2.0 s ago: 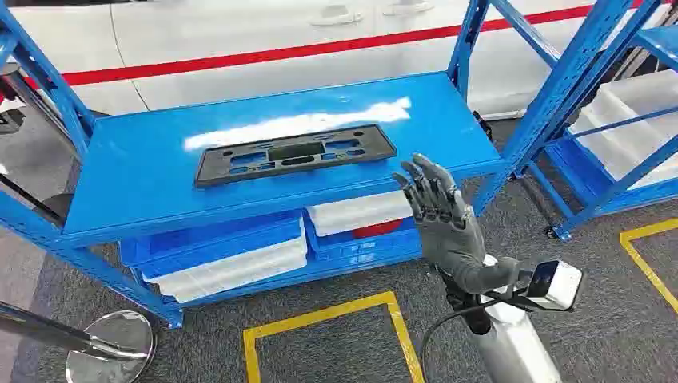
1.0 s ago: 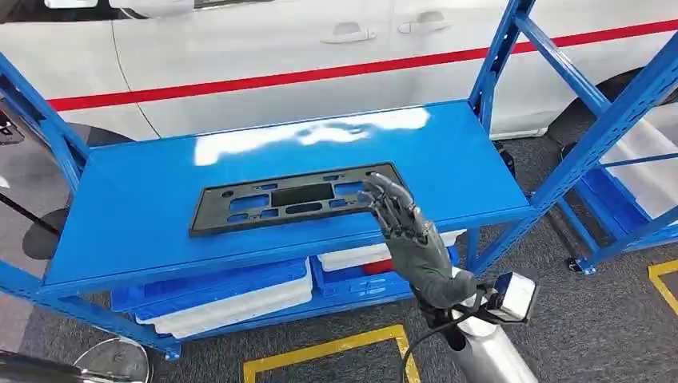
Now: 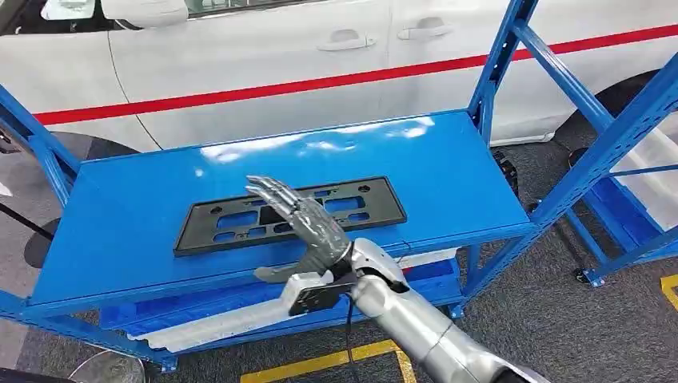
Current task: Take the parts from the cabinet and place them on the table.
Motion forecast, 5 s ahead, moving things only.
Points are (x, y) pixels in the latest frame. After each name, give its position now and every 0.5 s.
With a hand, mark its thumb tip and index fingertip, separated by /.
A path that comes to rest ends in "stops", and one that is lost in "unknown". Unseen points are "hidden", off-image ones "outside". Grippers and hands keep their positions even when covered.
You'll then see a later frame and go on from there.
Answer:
black plastic license plate holder: (290, 216) (302, 216) (283, 219) (295, 218) (289, 219) (289, 215) (297, 209) (265, 174) (361, 123) (470, 158) (450, 200)
five-fingered robot hand: (256, 273)/(247, 188) (230, 263)/(181, 212) (254, 267)/(207, 221) (275, 260)/(234, 216) (307, 241)/(283, 208) (326, 230)/(311, 204) (332, 227)/(318, 201) (323, 213)/(308, 181) (350, 204)/(339, 167) (383, 244)/(363, 215) (368, 295)/(360, 265)

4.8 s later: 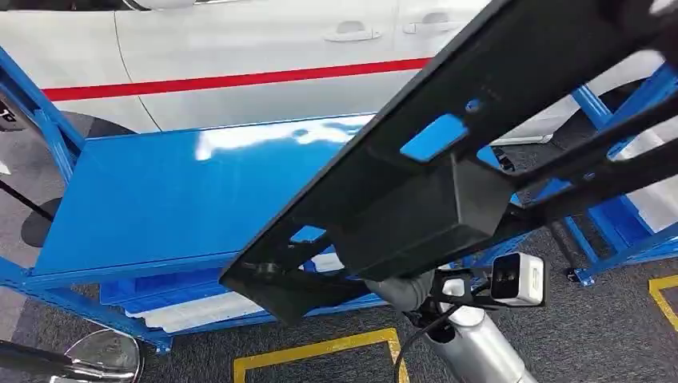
black plastic license plate holder: (445, 180) (458, 229) (466, 262) (466, 269) (468, 274) (477, 270) (486, 265) (491, 288) (484, 313) (482, 310) (482, 300)
five-fingered robot hand: (367, 280)/(358, 251) (369, 317)/(363, 286) (374, 344)/(368, 312) (382, 354)/(376, 322) (390, 360)/(384, 328) (403, 348)/(396, 316) (416, 336)/(409, 304) (429, 345)/(423, 309) (425, 366)/(419, 327) (419, 366)/(413, 326) (414, 360)/(408, 321)

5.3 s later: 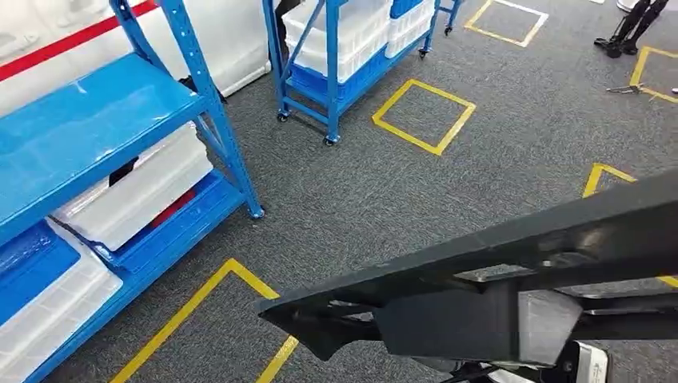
black plastic license plate holder: (482, 294) (490, 265) (487, 212) (476, 230) (470, 252) (467, 258) (443, 239) (381, 211) (315, 202) (309, 204) (303, 205)
five-fingered robot hand: (411, 357)/(405, 317) (413, 329)/(394, 287) (407, 285)/(381, 253) (401, 302)/(384, 271) (395, 326)/(385, 293) (390, 336)/(380, 302) (369, 322)/(361, 288) (332, 305)/(344, 267) (298, 301)/(334, 254) (301, 302)/(336, 253) (303, 303)/(337, 252)

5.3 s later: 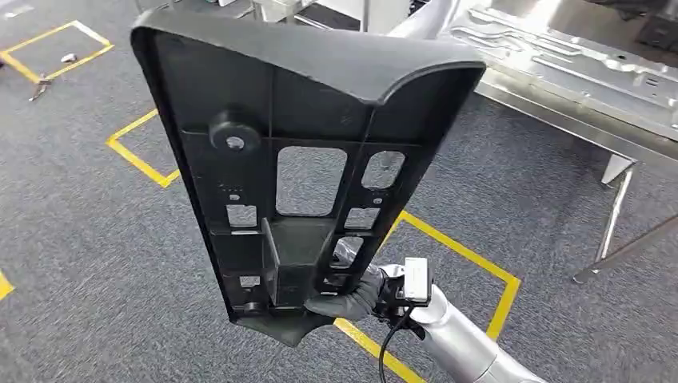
black plastic license plate holder: (299, 206) (303, 206) (307, 206) (310, 206) (312, 204) (307, 208) (322, 202) (327, 194) (331, 187) (331, 189) (331, 193)
five-fingered robot hand: (305, 304)/(338, 252) (308, 304)/(341, 252) (310, 304)/(344, 252) (311, 305)/(347, 251) (312, 303)/(348, 249) (310, 303)/(346, 251) (317, 298)/(354, 247) (319, 291)/(356, 241) stops

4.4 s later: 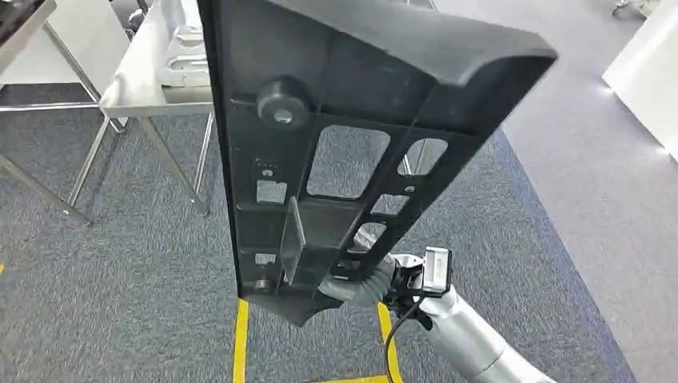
black plastic license plate holder: (331, 188) (331, 191) (335, 198) (334, 197) (325, 198) (334, 200) (357, 198) (318, 130) (293, 141) (290, 186) (289, 194)
five-fingered robot hand: (320, 287)/(358, 238) (322, 289)/(359, 240) (324, 293)/(363, 245) (324, 292)/(363, 244) (319, 292)/(357, 244) (321, 293)/(362, 245) (329, 288)/(374, 247) (367, 200)/(366, 159) (357, 173)/(334, 140) (331, 193)/(313, 166) (300, 194)/(278, 151)

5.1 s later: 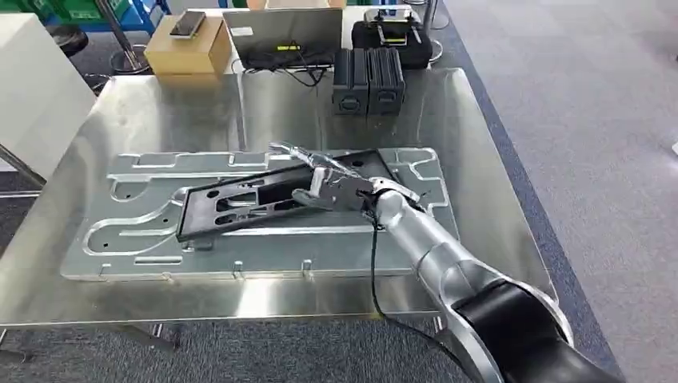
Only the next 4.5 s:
black plastic license plate holder: (289, 195) (300, 194) (302, 182) (303, 157) (304, 132) (305, 109) (304, 87) (296, 68) (308, 63) (503, 203)
five-fingered robot hand: (293, 194)/(270, 146) (472, 152)/(498, 42) (558, 258)/(615, 200) outside outside outside outside outside outside outside
human hand on the left: outside outside outside outside outside outside outside (373, 65)/(351, 51) (376, 61)/(355, 42) (508, 170)/(492, 152)

